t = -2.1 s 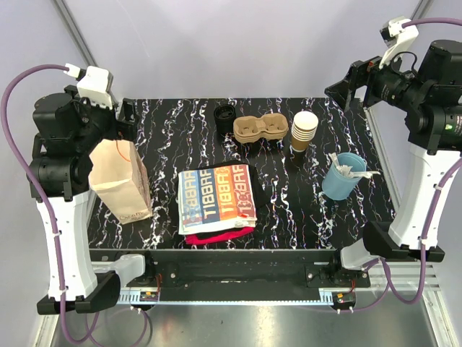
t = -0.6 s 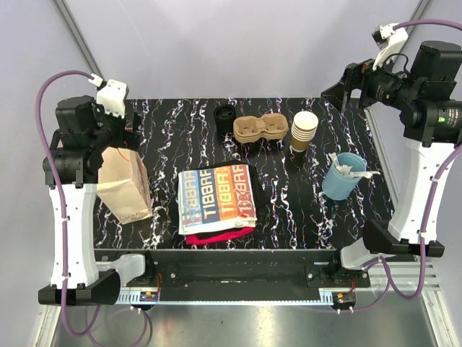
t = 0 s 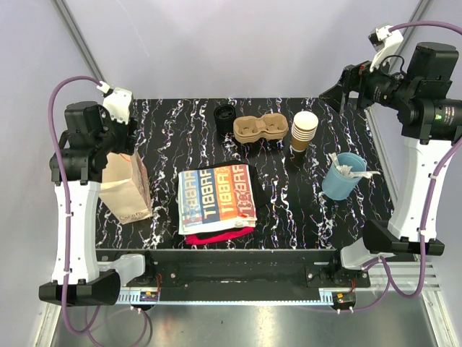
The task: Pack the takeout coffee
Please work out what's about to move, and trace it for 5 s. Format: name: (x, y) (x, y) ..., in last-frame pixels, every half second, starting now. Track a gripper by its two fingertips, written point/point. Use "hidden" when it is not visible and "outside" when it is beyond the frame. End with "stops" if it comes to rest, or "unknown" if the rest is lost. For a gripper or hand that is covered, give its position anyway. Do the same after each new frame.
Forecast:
paper bag with orange handles: (118, 179) (118, 179) (119, 177) (126, 161) (136, 144) (147, 139) (155, 133) (154, 131) (134, 153) (115, 174) (111, 180)
robot's left gripper: (114, 132)/(134, 138) (121, 134)/(127, 135) (125, 127)/(125, 127) (127, 108)/(127, 108) (149, 95)/(150, 96) (165, 96)/(166, 97) (159, 82)/(160, 83) (144, 83)/(145, 83) (103, 88)/(104, 88) (96, 124)/(97, 125) (85, 130)/(85, 130)
robot's right gripper: (321, 96)/(344, 85) (320, 96)/(344, 85) (320, 96)/(343, 84) (312, 95)/(332, 86) (280, 97)/(301, 90) (264, 107)/(285, 102) (266, 102)/(288, 96) (271, 102)/(294, 95) (261, 124)/(280, 112) (250, 188)/(260, 168) (242, 212)/(250, 193)

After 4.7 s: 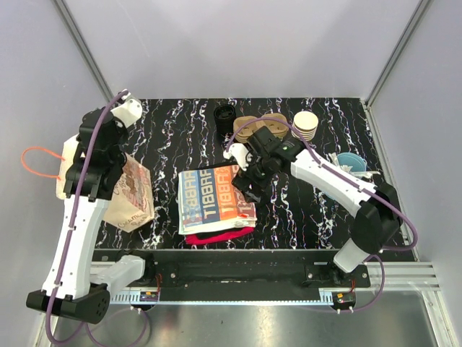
paper bag with orange handles: (108, 182) (113, 179) (119, 178) (120, 178) (108, 176) (117, 178) (150, 173) (199, 160) (246, 149) (259, 146) (276, 155)
stack of folded colourful cloths: (219, 202) (219, 202) (214, 199) (200, 187) (181, 167) (172, 156) (172, 155) hidden (172, 155) stops
robot's left gripper: (86, 125)/(87, 126) (92, 135)/(93, 135) (103, 130)/(105, 132) (94, 122)/(96, 123) (79, 114)/(81, 116) (90, 119)/(91, 119) (145, 106)/(146, 107) (223, 102)/(224, 104) (265, 102)/(265, 103) (292, 114)/(295, 126) (299, 109)/(307, 134)
robot's right gripper: (247, 201)/(256, 181) (239, 219)/(247, 200) (230, 222)/(241, 205) (210, 204)/(222, 188) (184, 178)/(198, 163) (191, 166)/(205, 150) (244, 117)/(265, 97) (329, 101)/(363, 88) (367, 98)/(408, 90) stops

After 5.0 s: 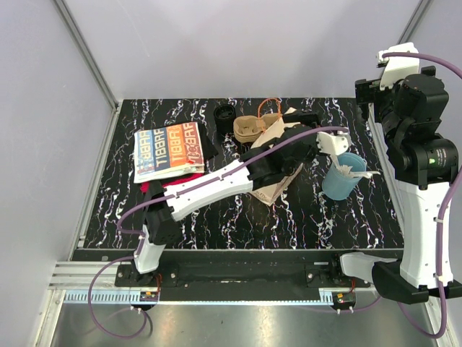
paper bag with orange handles: (276, 155) (274, 151) (258, 164) (245, 179) stops
stack of folded colourful cloths: (172, 155) (172, 155) (172, 155) (172, 155) (172, 155) (172, 155) (171, 155) (161, 152) (156, 150) stops
robot's left gripper: (298, 111)/(305, 134) (280, 78)/(297, 106) (235, 84)/(257, 109) (207, 83)/(230, 103) (149, 120)/(174, 130) (164, 146)/(186, 155) (167, 154)/(188, 162) (148, 147)/(169, 151) (150, 140)/(172, 145) (149, 160)/(169, 171) (151, 178)/(170, 188)
robot's right gripper: (369, 98)/(410, 91) (367, 98)/(408, 91) (363, 96)/(403, 88) (354, 100)/(392, 91) (326, 110)/(357, 97) (324, 114)/(353, 101) (321, 119)/(349, 106) (319, 121)/(348, 107) stops

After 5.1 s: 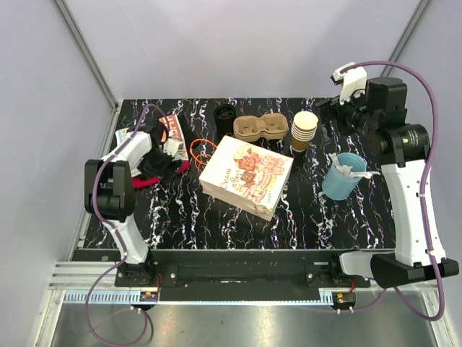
paper bag with orange handles: (246, 178) (246, 178) (246, 178) (246, 178) (246, 178) (246, 178) (246, 178) (246, 178) (246, 178) (246, 178) (226, 161)
stack of folded colourful cloths: (153, 150) (153, 138) (152, 132) (151, 130) (148, 129) (138, 125) (135, 124) stops
robot's left gripper: (151, 179)/(170, 188) (141, 164)/(162, 172) (127, 146)/(149, 151) (142, 127)/(165, 135) (155, 136)/(174, 146) (134, 135)/(154, 144) (128, 139)/(149, 147) (148, 118)/(171, 124) (181, 140)/(198, 144) (195, 146)/(197, 146) (186, 122)/(186, 122)
robot's right gripper: (319, 124)/(347, 111) (318, 124)/(346, 111) (316, 125)/(344, 111) (316, 125)/(344, 112) (317, 127)/(344, 113) (316, 128)/(343, 115) (316, 129)/(343, 115) (315, 129)/(342, 115) stops

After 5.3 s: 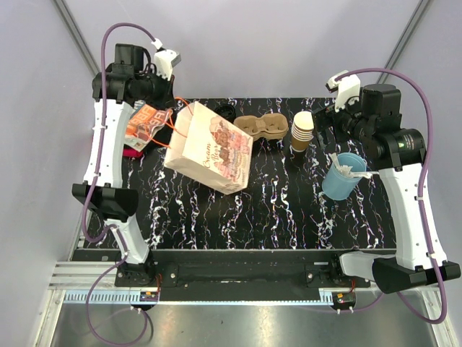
paper bag with orange handles: (210, 148) (198, 149) (183, 147) (169, 144) (176, 139) (183, 140) (193, 149) (199, 155) stops
robot's left gripper: (175, 104)/(175, 104) (163, 108)/(163, 108) (140, 101)/(140, 101) (171, 118)/(171, 118) (176, 117)/(177, 117) (173, 106)/(174, 107) (178, 107)/(189, 118) (162, 92)/(188, 114) (124, 97)/(157, 111) (113, 114)/(145, 121) (117, 118)/(148, 124)
robot's right gripper: (314, 132)/(341, 118) (313, 130)/(340, 117) (313, 130)/(340, 117) (313, 132)/(339, 119) (312, 132)/(338, 119) (311, 132)/(337, 119) (310, 132)/(336, 119) (290, 122)/(313, 110) (257, 104)/(278, 97) (254, 122)/(270, 118) (253, 125)/(268, 122)

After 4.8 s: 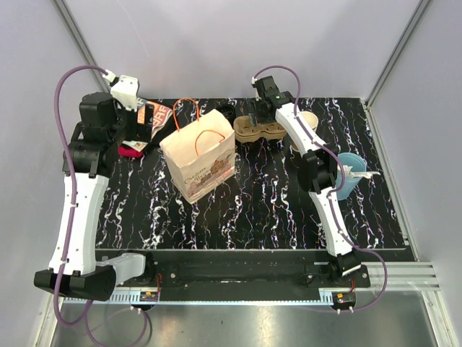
brown cardboard cup carrier: (261, 128) (261, 128) (261, 128) (261, 128) (259, 127) (258, 128) (257, 129) (260, 142) stops
robot's right gripper: (254, 125)/(269, 122) (254, 126)/(267, 123) (256, 126)/(265, 125) (256, 126)/(264, 124) (256, 125)/(264, 123) (254, 127)/(261, 123) (252, 126)/(259, 122) (253, 139)/(259, 134) (258, 140)/(266, 128) (259, 140)/(267, 126) (259, 148)/(266, 135)

